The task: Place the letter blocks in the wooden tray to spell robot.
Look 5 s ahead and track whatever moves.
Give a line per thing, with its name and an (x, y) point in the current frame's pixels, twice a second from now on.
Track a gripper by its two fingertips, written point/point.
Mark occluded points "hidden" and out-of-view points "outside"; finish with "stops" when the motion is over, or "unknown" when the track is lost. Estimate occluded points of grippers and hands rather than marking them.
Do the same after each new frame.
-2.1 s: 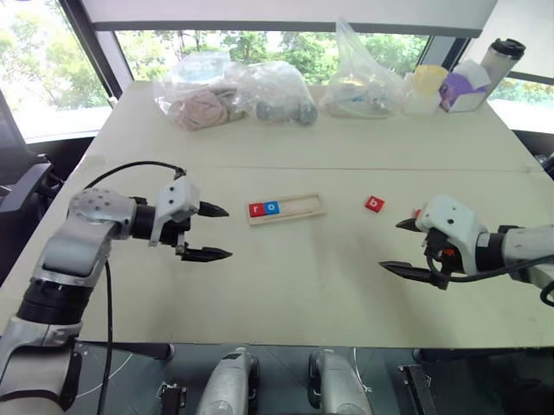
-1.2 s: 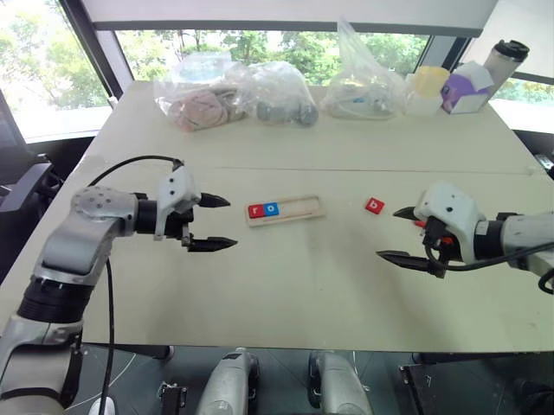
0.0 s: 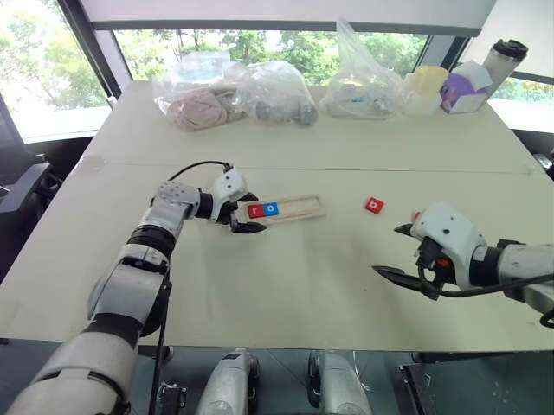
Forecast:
wooden tray: (285, 210) (286, 206) (289, 216) (295, 232) (303, 247) (311, 261) (312, 264) (310, 264) (309, 265) (302, 264) (296, 262)
red letter r block: (256, 211) (259, 208) (262, 216) (267, 231) (273, 243) (279, 256) (280, 259) (278, 259) (277, 259) (272, 259) (266, 259)
blue letter o block: (271, 209) (275, 205) (280, 214) (286, 229) (294, 243) (301, 257) (301, 260) (299, 260) (298, 260) (292, 260) (286, 259)
blue letter t block: hidden (475, 242) (475, 242) (475, 242) (475, 242) (475, 242) (475, 242) (475, 242) (474, 241) (464, 235) (455, 230)
left gripper: (259, 199)/(267, 227) (257, 199)/(267, 224) (259, 207)/(266, 233) (265, 220)/(269, 248) (272, 231)/(275, 262) (278, 243)/(280, 276) (274, 239)/(278, 273) (264, 229)/(272, 265) (255, 218)/(267, 257) (254, 214)/(269, 253) (254, 212)/(270, 250)
right gripper: (393, 229)/(371, 266) (392, 231)/(370, 267) (391, 229)/(369, 266) (389, 229)/(366, 266) (386, 229)/(364, 266) (384, 230)/(361, 266) (384, 222)/(359, 251) (385, 209)/(355, 224) (386, 195)/(351, 198) (374, 198)/(349, 198) (362, 195)/(342, 194)

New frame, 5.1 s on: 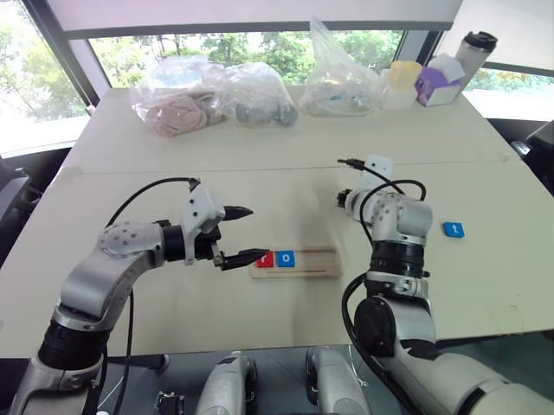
wooden tray: (295, 262) (299, 262) (303, 263) (303, 263) (304, 263) (307, 264) stops
red letter r block: (265, 259) (268, 259) (272, 259) (272, 259) (273, 259) (275, 259) stops
blue letter o block: (285, 259) (288, 259) (293, 259) (293, 259) (294, 260) (296, 260) stops
red letter b block: hidden hidden (372, 252) (387, 264) (393, 268) (397, 270) (399, 271) (398, 270) (387, 261) (350, 253) (318, 259)
blue letter t block: (453, 229) (458, 232) (465, 235) (465, 236) hidden hidden hidden hidden hidden (472, 239) hidden
left gripper: (254, 212)/(270, 250) (254, 213)/(269, 251) (255, 215)/(269, 253) (256, 215)/(270, 253) (257, 213)/(271, 251) (259, 214)/(272, 252) (259, 215)/(273, 254) (259, 214)/(273, 254) (259, 214)/(273, 254) (257, 219)/(269, 260) (251, 230)/(259, 273)
right gripper: (360, 195)/(341, 194) (369, 217)/(351, 219) (381, 246)/(364, 254) (395, 259)/(377, 266) (405, 243)/(383, 265) (409, 235)/(394, 272) (404, 245)/(406, 287) (397, 252)/(402, 286) (385, 250)/(389, 272) (347, 242)/(349, 263) (315, 248)/(317, 269)

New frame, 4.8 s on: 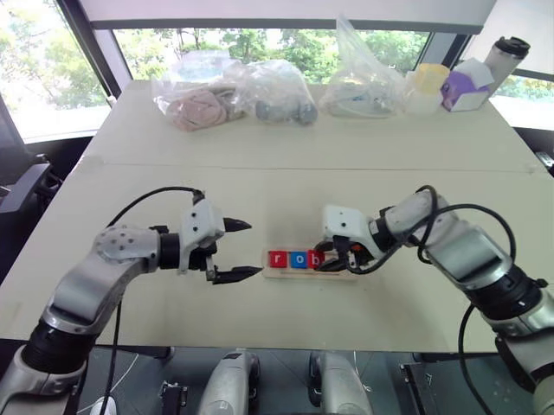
red letter r block: (278, 259) (278, 259) (278, 259) (277, 259) (277, 259) (275, 259) (273, 259) (273, 259) (271, 258) (267, 258) (265, 258)
blue letter o block: (299, 259) (299, 259) (298, 259) (298, 258) (298, 258) (295, 258) (290, 258) (290, 258) (288, 257) (284, 257) (282, 257)
red letter b block: (317, 259) (319, 259) (319, 258) (316, 257) (317, 257) (313, 257) (307, 258) (307, 258) (305, 257) (300, 256) (298, 256)
left gripper: (253, 227)/(263, 269) (248, 235)/(253, 280) (249, 236)/(253, 282) (254, 236)/(261, 281) (258, 236)/(265, 281) (258, 235)/(265, 280) (255, 236)/(262, 280) (255, 234)/(260, 278) (259, 232)/(263, 276) stops
right gripper: (314, 248)/(316, 269) (317, 249)/(318, 268) (317, 246)/(319, 270) (320, 229)/(320, 267) (329, 219)/(325, 253) (325, 227)/(322, 258) (326, 226)/(323, 257) (372, 203)/(355, 224) (428, 190)/(394, 195) (432, 212)/(401, 214) (429, 210)/(398, 212)

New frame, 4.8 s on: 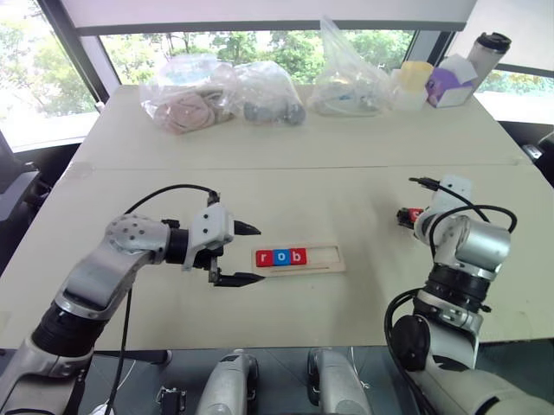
red letter o block: (416, 215) (416, 216) (416, 216) (411, 218) (397, 241) (383, 259) (383, 265) stops
right gripper: (429, 212)/(400, 214) (429, 207)/(396, 209) (427, 210)/(403, 215) (422, 216)/(404, 223) (406, 237)/(389, 248) (392, 254)/(375, 268) (408, 239)/(381, 265) (406, 232)/(403, 271) (393, 243)/(401, 283) (384, 248)/(394, 287) (383, 254)/(389, 280)

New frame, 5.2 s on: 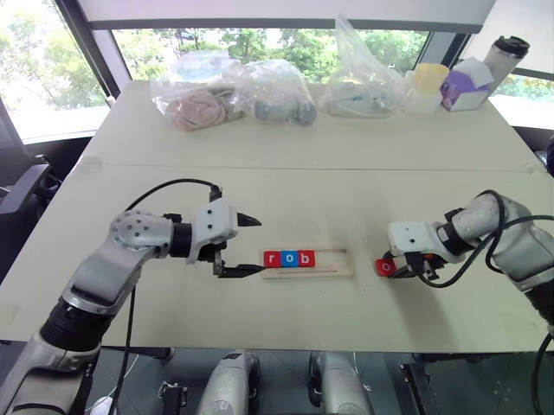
red letter o block: (385, 267) (345, 259) (326, 254) (324, 255) (324, 258) (323, 258) (322, 258) stops
left gripper: (262, 224)/(266, 267) (263, 224)/(267, 267) (262, 227)/(266, 272) (261, 228)/(265, 272) (262, 227)/(266, 271) (263, 226)/(268, 270) (264, 225)/(268, 270) (264, 225)/(268, 270) (265, 225)/(270, 270) (267, 226)/(272, 271) (279, 227)/(282, 273)
right gripper: (383, 257)/(388, 277) (344, 249)/(347, 270) (326, 244)/(329, 265) (323, 245)/(326, 265) (322, 225)/(325, 257) (323, 219)/(325, 257) (322, 223)/(323, 260) (321, 227)/(320, 263) (320, 227)/(322, 264) (357, 193)/(347, 230) (471, 219)/(441, 227)

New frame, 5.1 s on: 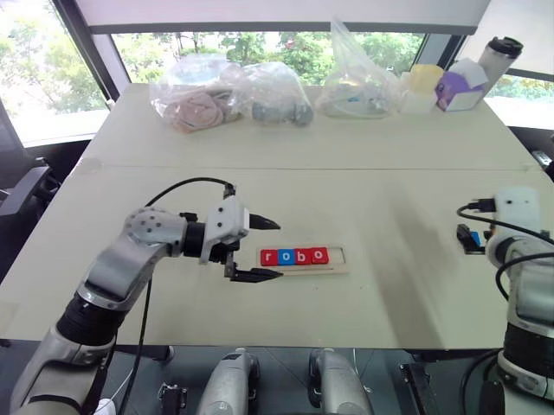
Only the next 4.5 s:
blue letter t block: (471, 239) (472, 239) (469, 239) (466, 239) (395, 246) (396, 261) (387, 259) stops
right gripper: (493, 225)/(460, 227) (487, 233)/(454, 235) (483, 233)/(453, 236) (475, 237)/(456, 240) (403, 242)/(385, 249) (405, 256)/(386, 265) (403, 247)/(368, 258) (416, 250)/(392, 283) (399, 235)/(396, 273) (388, 243)/(390, 280)

